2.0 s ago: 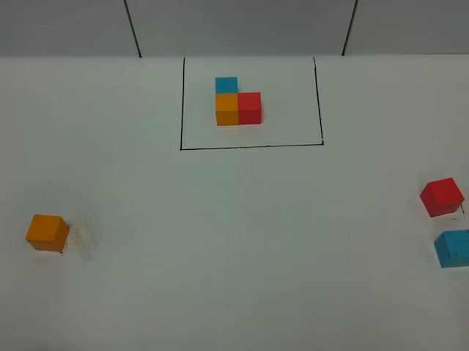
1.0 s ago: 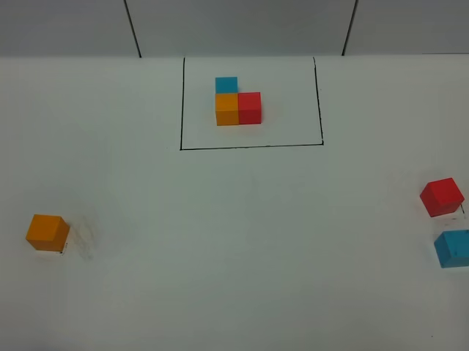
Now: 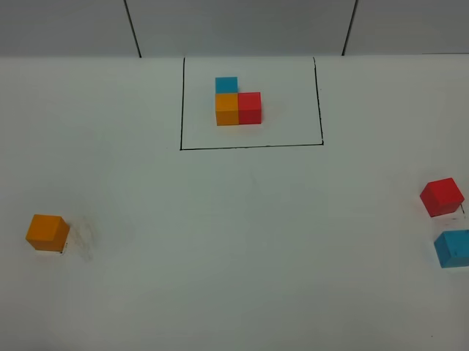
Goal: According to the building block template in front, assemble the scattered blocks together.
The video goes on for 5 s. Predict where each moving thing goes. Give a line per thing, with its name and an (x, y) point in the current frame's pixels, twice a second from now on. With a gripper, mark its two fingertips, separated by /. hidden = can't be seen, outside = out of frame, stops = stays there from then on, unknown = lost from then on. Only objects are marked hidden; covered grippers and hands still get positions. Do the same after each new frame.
left gripper: outside outside outside outside outside outside (7, 229)/(0, 231) (10, 235)/(3, 234) (29, 235)/(13, 233) (48, 234)/(23, 233) (59, 232)/(29, 232)

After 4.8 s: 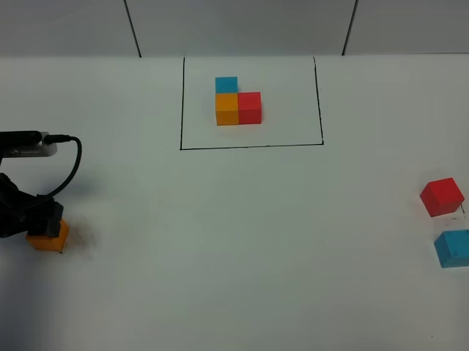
orange cube: (48, 233) (48, 233) (42, 233) (44, 220) (60, 191) (100, 210) (125, 230) (144, 214) (163, 199) (172, 195) (175, 198)
left gripper: (56, 231)/(28, 231) (64, 235)/(31, 233) (57, 231)/(28, 231) (58, 218)/(30, 218) (73, 192)/(42, 192) (105, 221)/(83, 204) (121, 243)/(121, 215) (143, 227)/(140, 201) (166, 212)/(158, 186) (177, 207)/(169, 183) (180, 210)/(176, 186)

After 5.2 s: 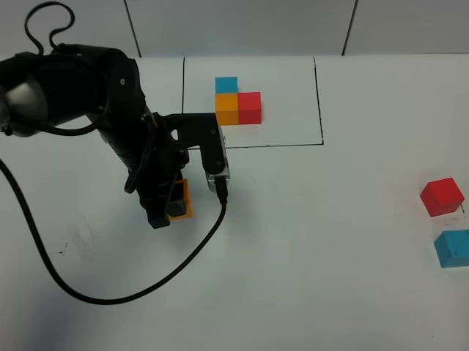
orange cube: (177, 200) (186, 203) (196, 206) (200, 208) (199, 211) stops
left gripper: (182, 211)/(178, 187) (191, 214)/(188, 191) (201, 217)/(198, 194) (205, 220)/(202, 198) (205, 223)/(202, 201) (205, 227)/(203, 203) (210, 226)/(204, 190) (212, 208)/(206, 171) (221, 187)/(204, 165) (225, 164)/(194, 165) (170, 135)/(136, 140)

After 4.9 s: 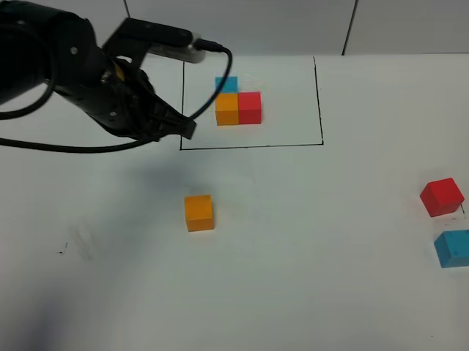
left gripper: (190, 135)/(156, 137) (70, 137)/(35, 152) outside outside outside outside outside outside outside outside outside

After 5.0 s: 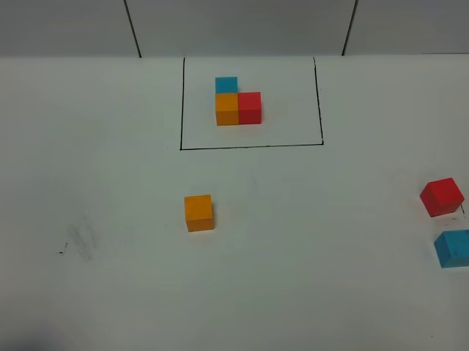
right gripper: outside outside outside outside outside outside (462, 196)/(468, 187) (451, 197)/(468, 188) (437, 197)/(468, 188) (420, 193)/(457, 185) (409, 194)/(448, 185)

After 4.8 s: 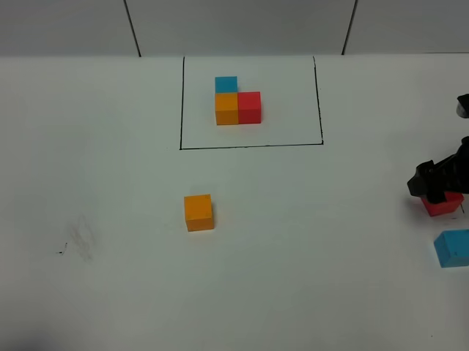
red cube: (442, 197) (442, 197) hidden (431, 200) (430, 200) (436, 183) (443, 164) (429, 200) (407, 209) (395, 175) (338, 186)
right gripper: (410, 190)/(449, 182) (408, 199)/(446, 189) (409, 205)/(445, 194) (412, 208)/(441, 195) (412, 209)/(438, 194) (422, 196)/(445, 176) (434, 182)/(453, 155) (425, 221)/(435, 186) (404, 230)/(409, 194) (392, 198)/(398, 158) (339, 205)/(339, 171)

